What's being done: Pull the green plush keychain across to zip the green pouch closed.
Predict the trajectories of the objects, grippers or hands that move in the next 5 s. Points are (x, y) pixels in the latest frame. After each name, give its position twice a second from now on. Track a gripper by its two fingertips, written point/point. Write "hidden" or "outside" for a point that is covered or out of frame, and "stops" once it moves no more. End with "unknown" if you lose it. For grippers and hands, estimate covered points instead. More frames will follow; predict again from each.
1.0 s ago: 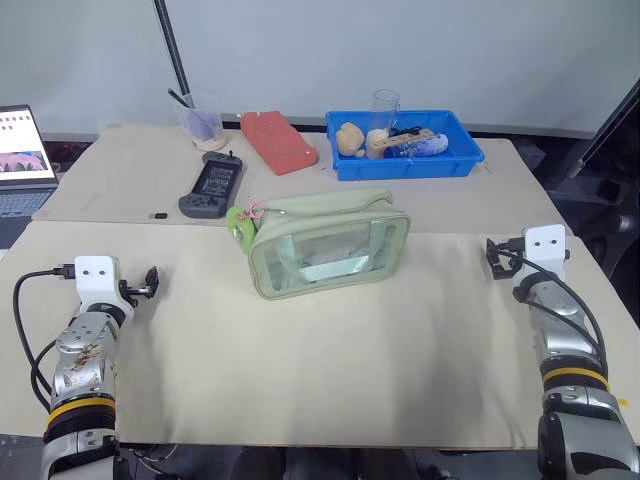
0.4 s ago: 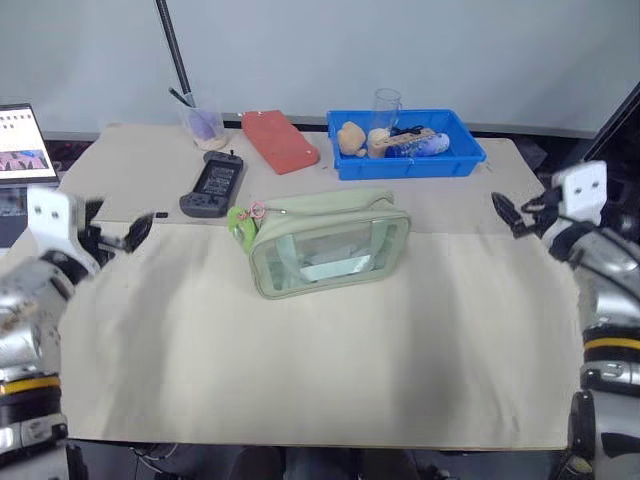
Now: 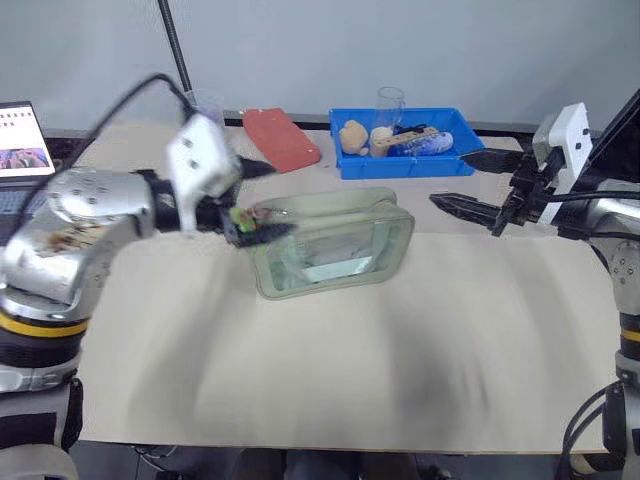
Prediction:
green pouch with clear window: (332, 243) (335, 242) (305, 240) (303, 252) (301, 255) stops
green plush keychain: (244, 226) hidden (214, 198) hidden hidden hidden (213, 222) (213, 222) (212, 223) (225, 222) (263, 218)
left gripper: (297, 226)/(277, 170) (313, 245)/(310, 223) (280, 231)/(277, 220) (278, 256)/(281, 232) (294, 273)/(296, 219) (297, 275)/(293, 217) (224, 242)/(201, 218) (213, 239)/(189, 229) (214, 229)/(204, 222) (224, 219)/(218, 211) (260, 210)/(247, 193)
right gripper: (429, 197)/(459, 157) (398, 200)/(431, 153) (401, 221)/(426, 172) (394, 250)/(412, 203) (384, 255)/(394, 224) (375, 250)/(378, 241) stops

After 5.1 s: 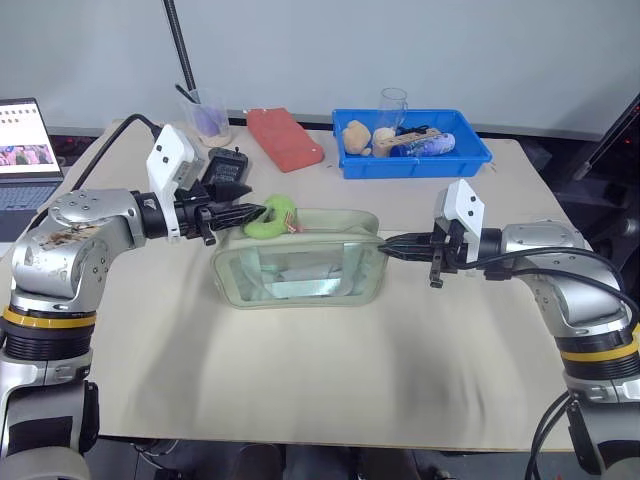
green plush keychain: (271, 217) (266, 215) (266, 213) (267, 211) (268, 209) (268, 208) (271, 203) (292, 190) (373, 176) (410, 246) (386, 268)
left gripper: (267, 208)/(253, 189) (252, 234)/(236, 214) (236, 255)/(230, 249) (238, 253)/(232, 248) (239, 252)/(233, 247) (240, 250)/(234, 245) (243, 247)/(237, 242) (243, 245)/(237, 241) (235, 246)/(230, 242) (235, 242)/(229, 238) (228, 236)/(218, 226)
right gripper: (377, 248)/(380, 243) (374, 248)/(378, 243) (361, 247)/(365, 237) (303, 244)/(311, 210) (255, 239)/(266, 192) (253, 226)/(258, 209) (258, 212)/(262, 204) (280, 197)/(284, 190) (363, 176)/(368, 171) (401, 244)/(405, 240) (385, 258)/(392, 246)

